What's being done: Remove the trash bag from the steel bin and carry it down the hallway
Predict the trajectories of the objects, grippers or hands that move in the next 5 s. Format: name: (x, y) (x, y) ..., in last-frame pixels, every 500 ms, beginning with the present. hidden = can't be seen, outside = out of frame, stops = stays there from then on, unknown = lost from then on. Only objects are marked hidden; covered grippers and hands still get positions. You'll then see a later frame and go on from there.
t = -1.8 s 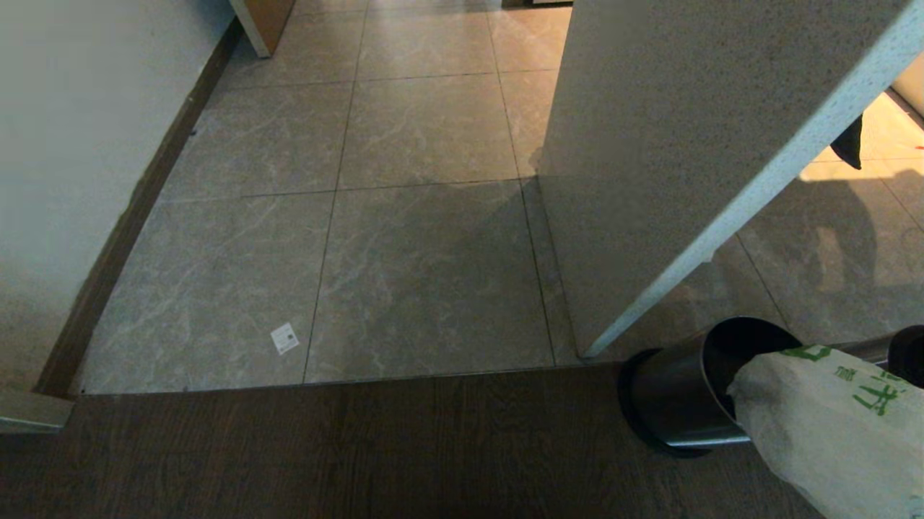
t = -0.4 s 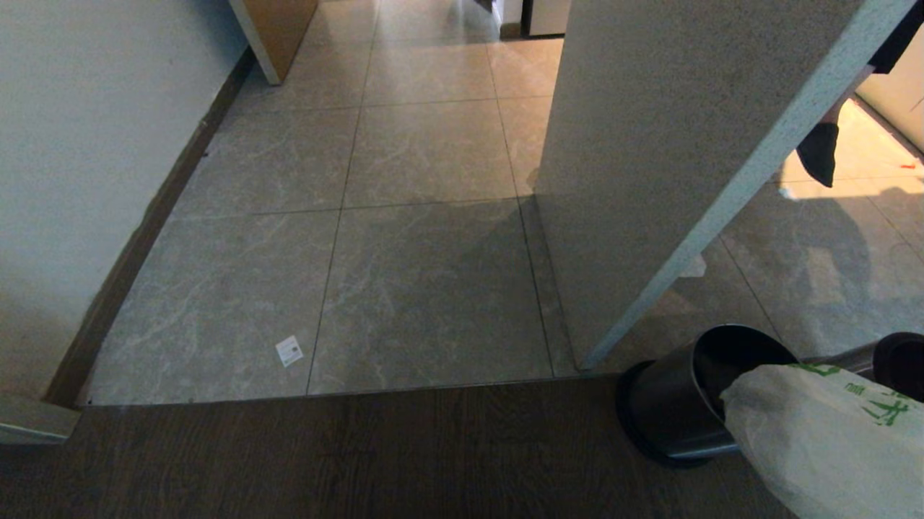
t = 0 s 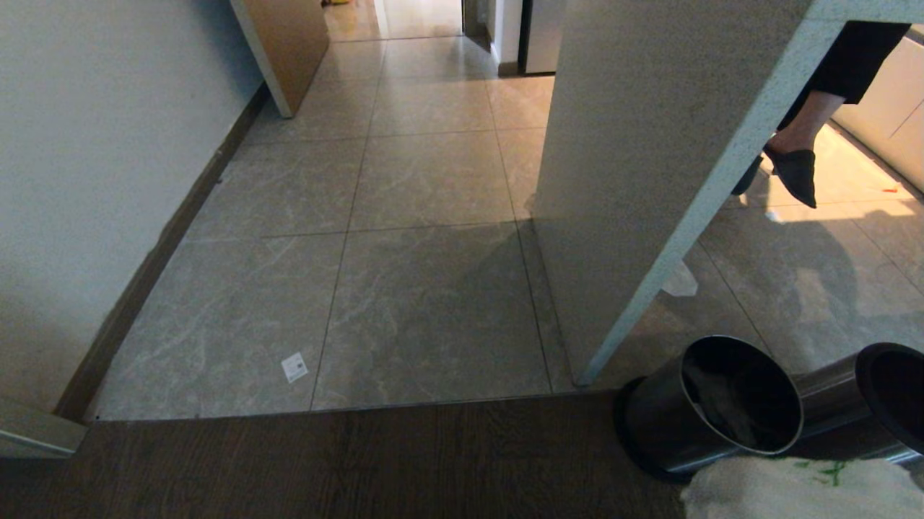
white plastic trash bag with green print: (803, 492) (808, 495) (814, 504) (823, 510) (827, 510) (835, 510) (841, 510) (829, 510) (823, 510) (816, 509) (826, 510)

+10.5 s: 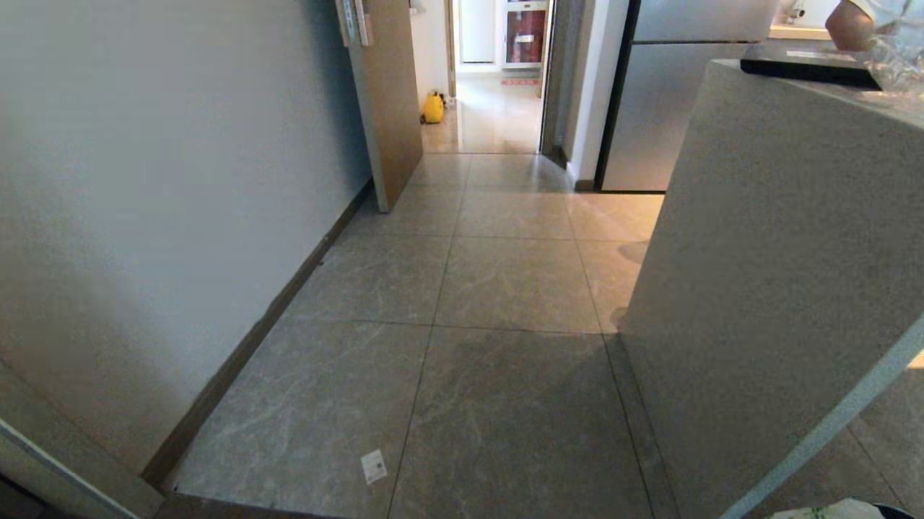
white plastic trash bag with green print: (833, 510) (834, 510) hidden hidden hidden hidden hidden (845, 508) (864, 513) (852, 513) (856, 513)

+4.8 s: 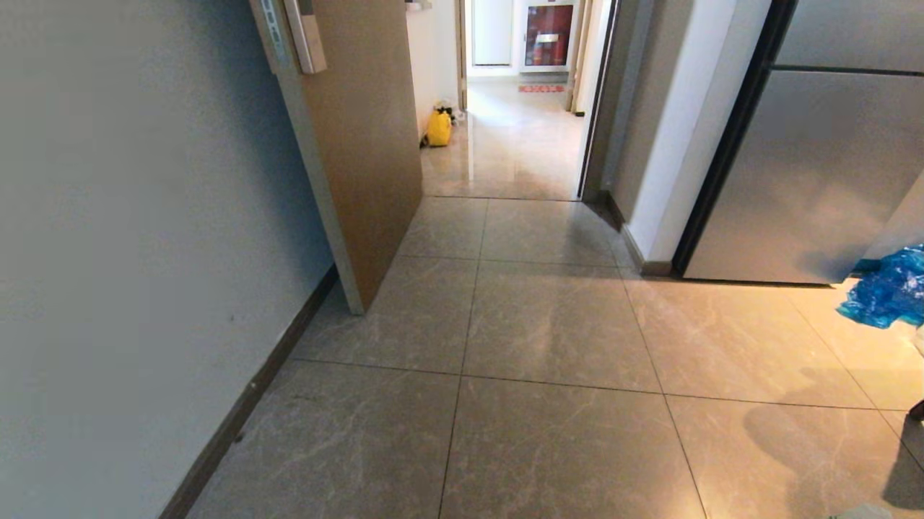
white plastic trash bag with green print: (855, 513) (858, 513) (858, 513) (825, 508) (841, 509) (861, 511) (876, 513) (869, 513) (862, 513) stops

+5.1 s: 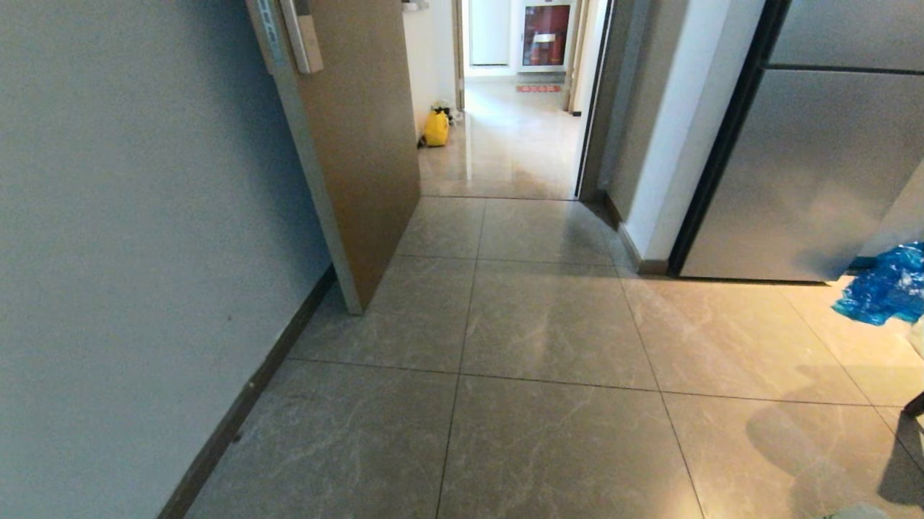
white plastic trash bag with green print: (855, 513) (876, 513) (871, 513) (863, 513) stops

